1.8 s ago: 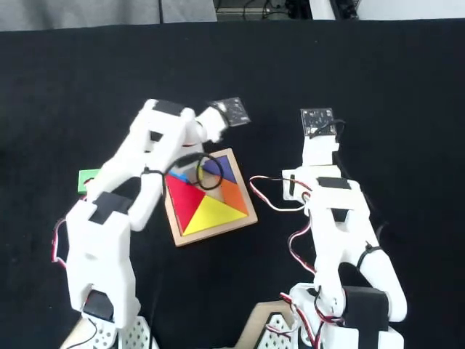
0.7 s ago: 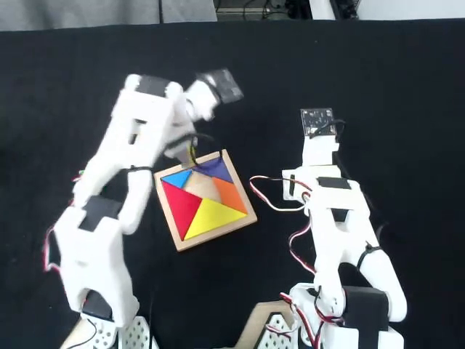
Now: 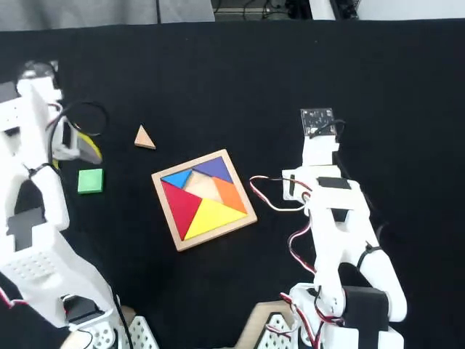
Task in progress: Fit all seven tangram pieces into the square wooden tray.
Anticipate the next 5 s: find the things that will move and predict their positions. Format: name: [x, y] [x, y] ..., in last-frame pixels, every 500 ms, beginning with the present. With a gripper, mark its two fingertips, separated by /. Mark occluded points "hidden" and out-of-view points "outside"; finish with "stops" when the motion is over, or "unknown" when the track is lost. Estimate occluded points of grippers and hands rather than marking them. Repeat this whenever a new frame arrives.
green square piece: [90, 181] [90, 181] [91, 182] [117, 173] [165, 174] [199, 184] [202, 185] [199, 183] stops
left gripper: [57, 167]/[100, 163] [71, 183]/[112, 179] [76, 183]/[108, 181] [103, 171]/[132, 174] [151, 170]/[180, 178] [185, 180]/[214, 189] [186, 182]/[218, 190] [182, 178]/[213, 186] [177, 178]/[207, 189] [140, 144]/[169, 151] [126, 140]/[159, 136]

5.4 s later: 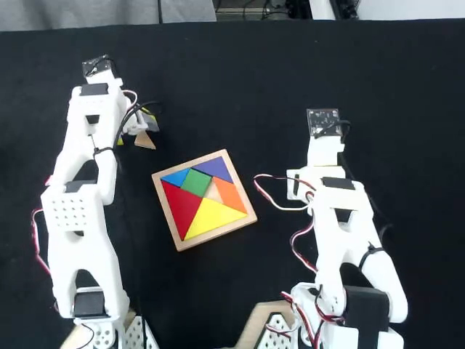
small tan triangle: [144, 140] [144, 140] [144, 140] [144, 140] [144, 140] [145, 142] [150, 153] stops
left gripper: [121, 144]/[158, 131] [122, 144]/[155, 132] [123, 143]/[152, 134] [125, 143]/[152, 134] [129, 143]/[153, 135] [134, 144]/[153, 137] [140, 147]/[154, 140] [132, 154]/[165, 142] [133, 173]/[164, 160] [136, 170]/[162, 151] [139, 168]/[159, 144]

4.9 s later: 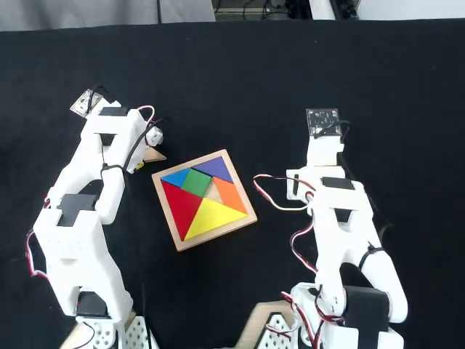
small tan triangle: [150, 153] [150, 155] [173, 165] [210, 182] [215, 191] [218, 196] [218, 195] [219, 196] [217, 194] stops
left gripper: [139, 168]/[160, 143] [139, 168]/[155, 148] [162, 173]/[180, 159] [200, 180]/[222, 176] [203, 190]/[226, 185] [205, 191]/[233, 185] [212, 188]/[251, 178] [228, 199]/[265, 188] [224, 196]/[260, 186] [215, 192]/[252, 183] [210, 196]/[249, 187]

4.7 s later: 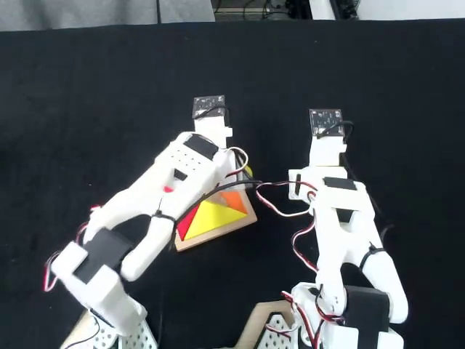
small tan triangle: [214, 193] [214, 193] [214, 193] hidden [213, 193] [213, 193] [213, 193] [211, 193] [206, 193] [204, 194] [211, 196]
square wooden tray: [204, 198] [204, 198] [204, 198] [204, 198] [204, 198] [204, 198] [204, 198] [202, 198] [195, 198] [194, 198] [201, 199]
large red triangle: [182, 206] [182, 206] [182, 206] [182, 206] [182, 206] [182, 206] [182, 206] [180, 205] [174, 203] [171, 202] [178, 200]
large yellow triangle: [211, 217] [211, 217] [211, 217] [211, 217] [211, 217] [211, 217] [211, 217] [209, 217] [202, 218] [197, 219] [202, 220]
orange parallelogram: [230, 195] [230, 195] [230, 195] [230, 195] [230, 195] [230, 195] [230, 195] [228, 195] [222, 197] [220, 200] [226, 204]
left gripper: [212, 191]/[249, 182] [209, 198]/[248, 190] [209, 198]/[248, 190] [219, 206]/[252, 202] [212, 193]/[246, 189] [170, 162]/[207, 155] [113, 198]/[139, 192] [94, 216]/[111, 211] [125, 200]/[136, 197] [140, 186]/[151, 182] [155, 182]/[166, 179]
right gripper: [312, 204]/[320, 204] [312, 204]/[320, 204] [312, 204]/[320, 204] [312, 204]/[320, 204] [312, 204]/[320, 204] [307, 205]/[316, 204] [283, 211]/[291, 209] [262, 215]/[271, 212] [252, 215]/[261, 212] [255, 213]/[264, 209] [263, 212]/[272, 208]

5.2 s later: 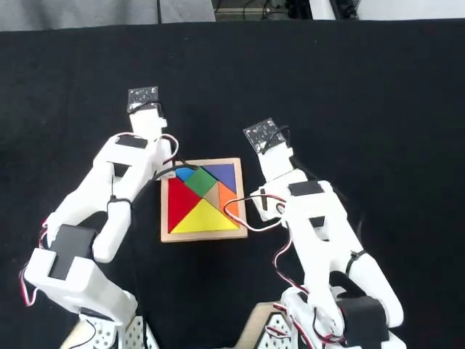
left gripper: [161, 180]/[172, 177] [102, 142]/[113, 137] [42, 103]/[54, 97] [9, 106]/[16, 103] [49, 142]/[58, 141] [65, 151]/[73, 150] [80, 160]/[88, 159] [96, 169]/[103, 168] [100, 188]/[108, 187] [104, 207]/[112, 207] [108, 222]/[116, 222]
right gripper: [267, 212]/[275, 208] [275, 183]/[284, 180] [284, 154]/[293, 151] [312, 129]/[323, 127] [328, 181]/[337, 180] [312, 178]/[321, 176] [296, 174]/[305, 173] [280, 171]/[288, 169] [287, 191]/[295, 190] [293, 212]/[301, 210] [298, 228]/[307, 227]

